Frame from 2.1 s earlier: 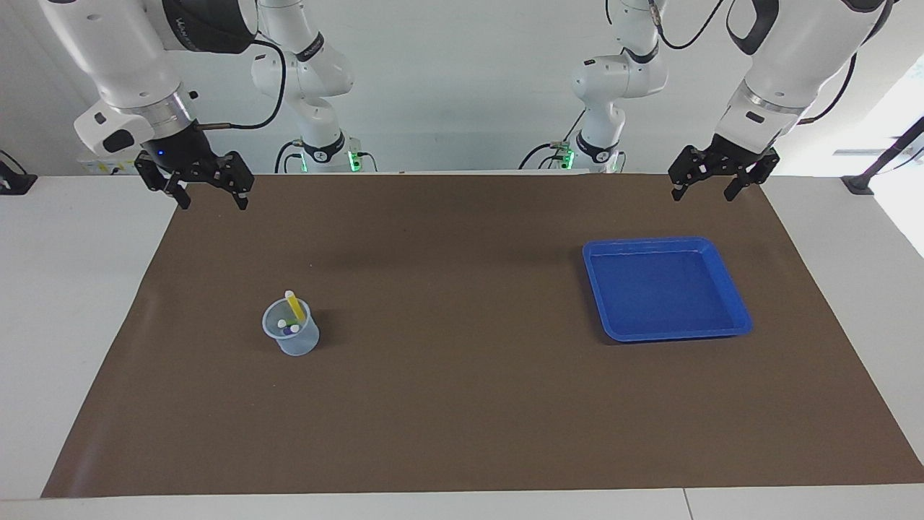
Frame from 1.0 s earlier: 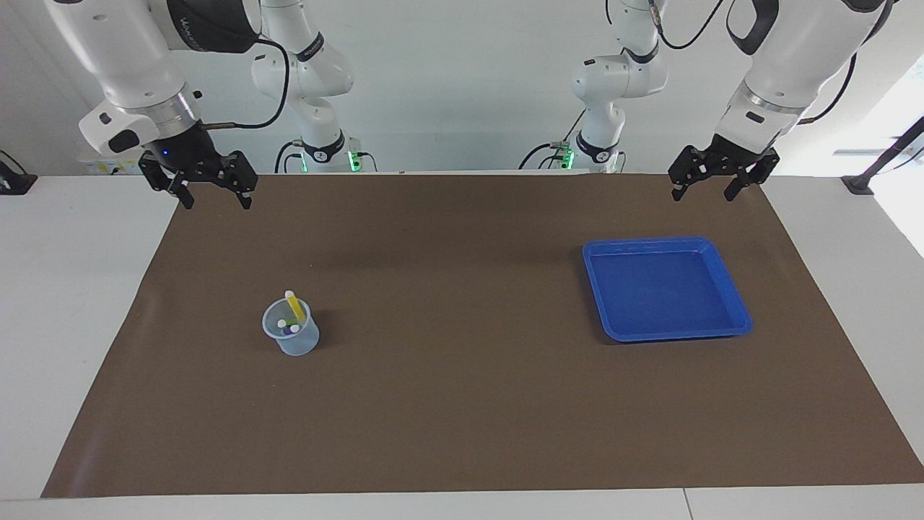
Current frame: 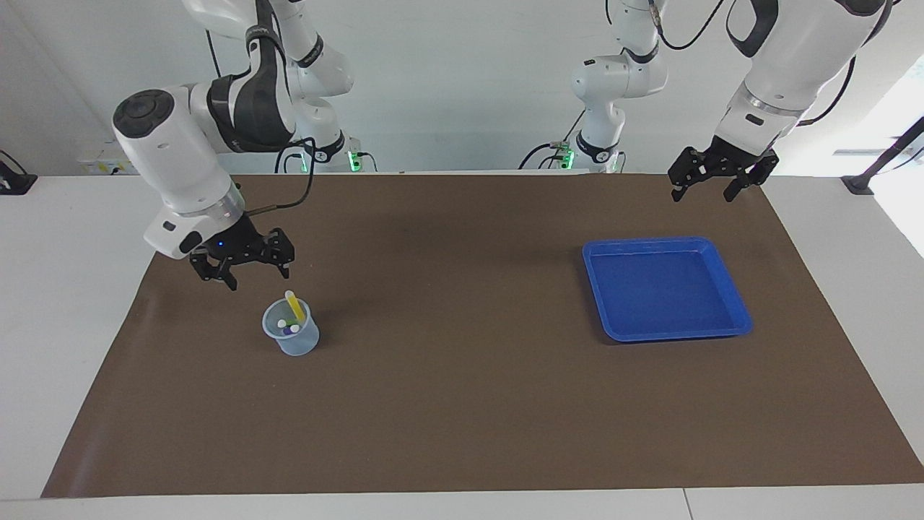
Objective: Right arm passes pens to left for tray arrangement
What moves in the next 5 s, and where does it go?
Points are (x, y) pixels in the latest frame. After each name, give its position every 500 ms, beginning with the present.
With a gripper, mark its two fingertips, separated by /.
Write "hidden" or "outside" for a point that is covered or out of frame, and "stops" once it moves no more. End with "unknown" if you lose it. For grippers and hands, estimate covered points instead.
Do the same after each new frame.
green marker: (292, 329) (292, 329) (292, 329) (292, 329) (290, 329) (285, 318) (277, 302) (298, 288) (415, 271) (467, 252) (522, 219)
robot's left gripper: (679, 197)/(727, 197) (678, 197)/(727, 197) (678, 197)/(727, 197) (678, 197)/(727, 197) (678, 197)/(727, 197) (678, 197)/(727, 197) (676, 198)/(724, 197) (658, 206)/(689, 195) (636, 221)/(633, 192) (608, 218)/(580, 182) (574, 222)/(549, 186)
robot's right gripper: (237, 286)/(285, 276) (249, 316)/(288, 306) (260, 328)/(290, 321) (265, 328)/(294, 321) (279, 327)/(287, 325) (271, 316)/(280, 313) (253, 289)/(263, 288) (300, 281)/(308, 281) (395, 265)/(400, 268) (474, 229)/(478, 234) (500, 212)/(504, 216)

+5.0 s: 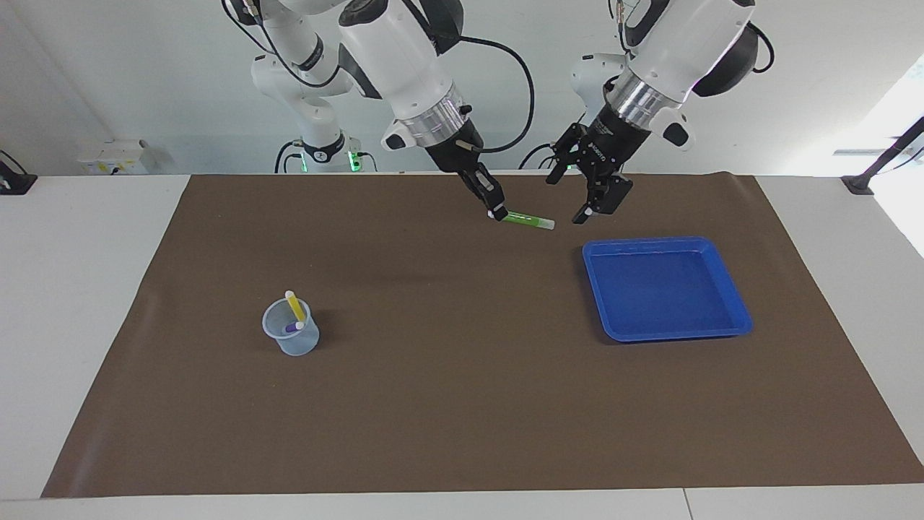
green marker: (521, 220) (528, 214) (528, 214) (528, 215) (527, 215) (527, 216) (536, 220) (567, 228) (623, 242) (651, 267) (651, 286)
robot's left gripper: (579, 221)/(553, 185) (557, 233)/(535, 199) (558, 238)/(536, 204) (549, 235)/(535, 213) (542, 231)/(534, 217) (539, 227)/(535, 221) (546, 231)/(541, 225) (592, 244)/(589, 239) (639, 254)/(641, 250) (654, 282)/(660, 281) (649, 301)/(655, 300)
robot's right gripper: (498, 213)/(502, 217) (505, 207)/(510, 211) (505, 207)/(510, 211) (504, 208)/(509, 212) (504, 208)/(509, 212) (504, 209)/(509, 213) (486, 207)/(509, 220) (398, 231)/(439, 243) (316, 279)/(367, 279) (288, 324)/(334, 318) (288, 335)/(320, 331)

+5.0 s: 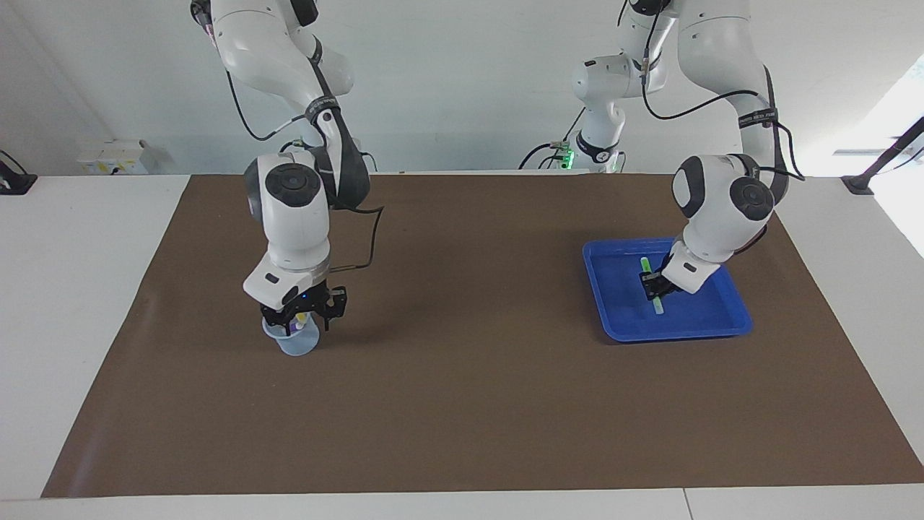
purple marker: (292, 328) (292, 328) (292, 328) (292, 328) (289, 325) (268, 309) (278, 298) (390, 276) (454, 254) (492, 232) (525, 211)
robot's left gripper: (649, 300)/(656, 300) (647, 303)/(654, 303) (645, 305)/(653, 304) (632, 304)/(669, 300) (633, 302)/(670, 299) (638, 277)/(673, 269) (633, 244)/(646, 224) (627, 225)/(619, 200) (590, 209)/(570, 184) (545, 196)/(520, 169) (557, 218)/(529, 193)
robot's right gripper: (289, 335)/(321, 331) (288, 337)/(313, 334) (286, 333)/(311, 330) (291, 332)/(306, 330) (289, 330)/(298, 330) (264, 308)/(274, 307) (296, 292)/(306, 291) (373, 274)/(380, 275) (454, 241)/(458, 245) (496, 213)/(500, 218) (505, 204)/(509, 209)

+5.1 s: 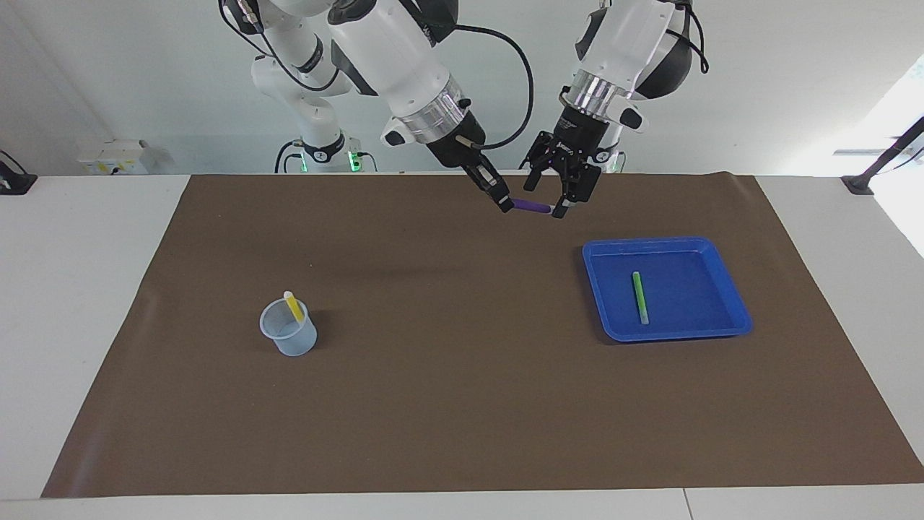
purple marker: (531, 207) (534, 205) (537, 204) (537, 203) (538, 202) (544, 203) (559, 209) (621, 231) (667, 255) (687, 276) (679, 284)
robot's left gripper: (556, 222)/(528, 197) (546, 223)/(520, 199) (540, 222)/(522, 204) (542, 217)/(525, 200) (538, 214)/(532, 208) (539, 214)/(534, 209) (569, 224)/(564, 219) (647, 254)/(644, 249) (679, 269)/(680, 264) (683, 281)/(689, 279) (673, 287)/(680, 286)
robot's right gripper: (505, 204)/(509, 208) (509, 201)/(513, 205) (508, 201)/(513, 205) (508, 201)/(513, 205) (507, 199)/(512, 204) (508, 199)/(512, 204) (476, 200)/(501, 221) (371, 238)/(410, 251) (290, 268)/(336, 272) (276, 290)/(316, 291) (273, 301)/(303, 300)

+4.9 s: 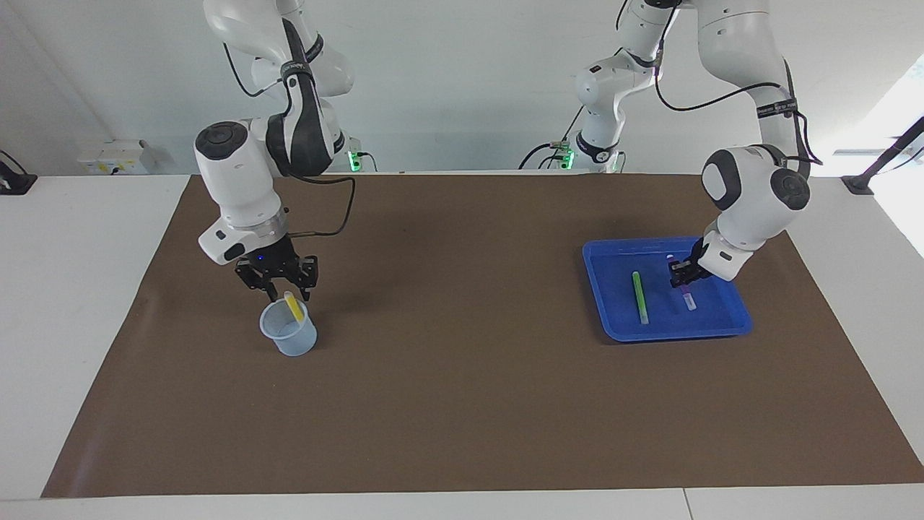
yellow marker: (297, 313) (297, 313) (296, 311) (281, 279) (367, 262) (443, 263) (526, 229) (542, 217) (551, 208) stops
robot's left gripper: (676, 285)/(683, 284) (670, 290)/(676, 289) (661, 289)/(691, 285) (669, 286)/(704, 281) (684, 263)/(718, 255) (653, 235)/(669, 215) (622, 224)/(616, 194) (595, 216)/(573, 184) (570, 221)/(549, 191) (572, 224)/(550, 195) (563, 223)/(549, 203)
robot's right gripper: (277, 299)/(307, 299) (278, 302)/(302, 301) (282, 297)/(290, 297) (270, 255)/(279, 255) (348, 251)/(355, 252) (441, 247)/(445, 250) (506, 216)/(510, 221) (523, 204)/(526, 208) (531, 196)/(535, 201) stops

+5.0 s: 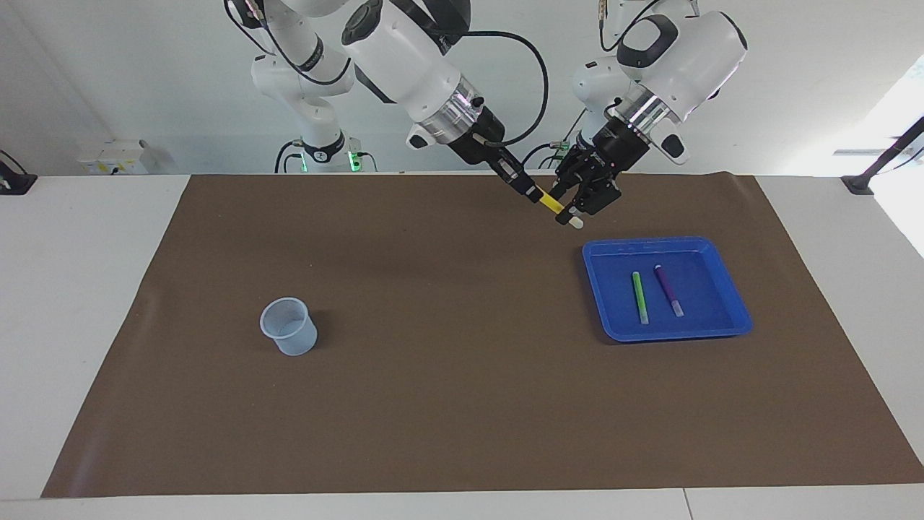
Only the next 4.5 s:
yellow marker: (556, 207) (556, 207) (557, 207) (562, 207) (601, 220) (644, 237) (665, 251) (697, 277) stops
robot's left gripper: (562, 223)/(549, 204) (557, 219)/(553, 213) (558, 219)/(554, 214) (563, 220)/(559, 215) (598, 229)/(595, 225) (644, 247)/(645, 244) (692, 273)/(696, 271) (696, 284)/(701, 283) (697, 284)/(704, 283) (693, 286)/(726, 280)
robot's right gripper: (535, 195)/(539, 199) (535, 194)/(539, 199) (536, 195)/(540, 199) (518, 196)/(534, 213) (435, 226)/(466, 243) (328, 250)/(370, 259) (228, 250)/(278, 256) (182, 206)/(234, 212) (188, 204)/(240, 209) (200, 202)/(252, 207)

